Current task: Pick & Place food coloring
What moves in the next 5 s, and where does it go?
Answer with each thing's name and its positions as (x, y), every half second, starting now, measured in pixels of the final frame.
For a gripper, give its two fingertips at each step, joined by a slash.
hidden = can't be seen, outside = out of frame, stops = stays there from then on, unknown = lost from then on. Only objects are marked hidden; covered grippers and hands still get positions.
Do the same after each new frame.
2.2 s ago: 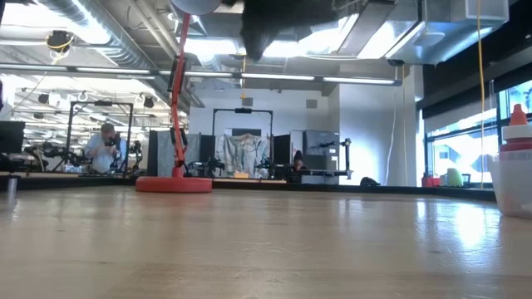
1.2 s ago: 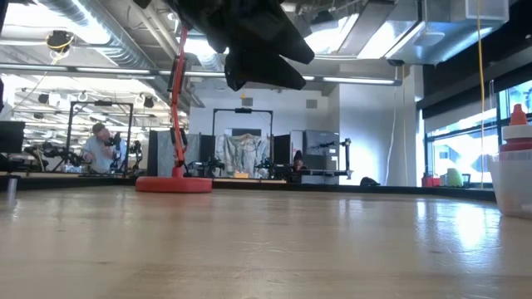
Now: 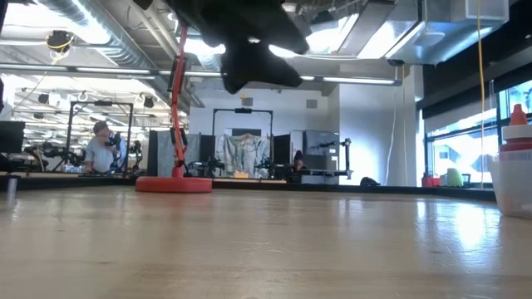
blue food coloring bottle: hidden hidden hidden hidden hidden hidden hidden hidden hidden (331, 66) (329, 93)
robot's left gripper: (303, 82)/(308, 52) (132, 87)/(142, 66) outside outside outside outside outside outside (70, 61)/(82, 49) (307, 52)/(314, 39) (311, 74)/(317, 68)
robot's right gripper: outside outside outside outside/(525, 139) stops

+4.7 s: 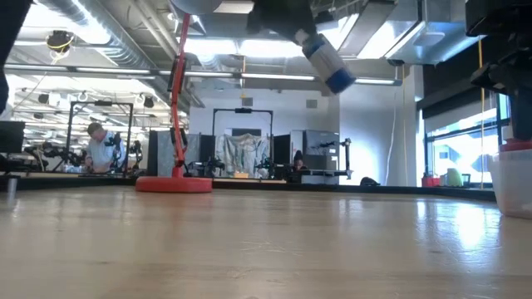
blue food coloring bottle: (323, 58) (332, 115) (318, 154) (315, 164) stops
robot's left gripper: (305, 44)/(311, 35) (318, 95)/(324, 90) (309, 133)/(316, 130) (306, 143)/(314, 141) (306, 143)/(318, 139) (304, 109)/(317, 94) (290, 43)/(293, 26) (276, 35)/(266, 2) (234, 41)/(216, 21) (235, 45)/(219, 26) (236, 45)/(219, 28)
robot's right gripper: outside/(523, 138) outside/(523, 137) outside/(519, 134) outside/(518, 133) outside/(518, 132) outside/(518, 132) outside/(516, 131) (508, 115)/(482, 121) (425, 82)/(407, 100) (392, 89)/(374, 96) (359, 95)/(348, 103)

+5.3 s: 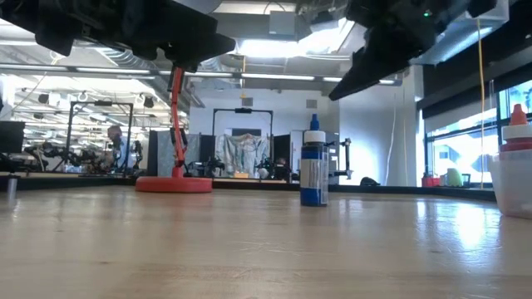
blue food coloring bottle: (314, 164) (314, 164) (314, 164) (332, 132) (390, 42) hidden hidden hidden hidden hidden hidden
robot's right gripper: (338, 92)/(332, 98) (313, 130)/(307, 130) (309, 143)/(305, 142) (304, 125)/(302, 126) outside/(442, 9) outside outside outside outside outside outside

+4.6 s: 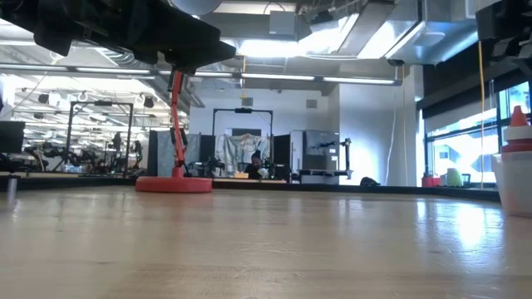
red food coloring bottle: (520, 162) (523, 162) (518, 163) (510, 163) (511, 163) (521, 163) stops
robot's right gripper: outside outside outside/(530, 122) (525, 133)/(516, 130) outside/(530, 142) outside outside outside outside outside (508, 77)/(482, 71)

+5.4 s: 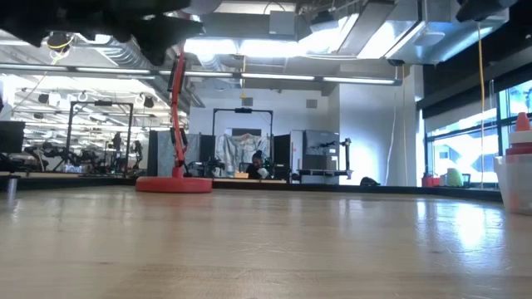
robot's left gripper: (206, 27)/(195, 4) (170, 35)/(157, 14) (167, 64)/(157, 48) (164, 60)/(154, 43) (147, 47)/(137, 29) (150, 69)/(142, 53) stops
robot's right gripper: outside/(464, 19) outside/(443, 21) outside/(449, 19) outside/(460, 16) (475, 0)/(452, 21) (458, 29)/(438, 44) (441, 50)/(425, 61) (430, 64)/(418, 75) (422, 65)/(413, 77) stops

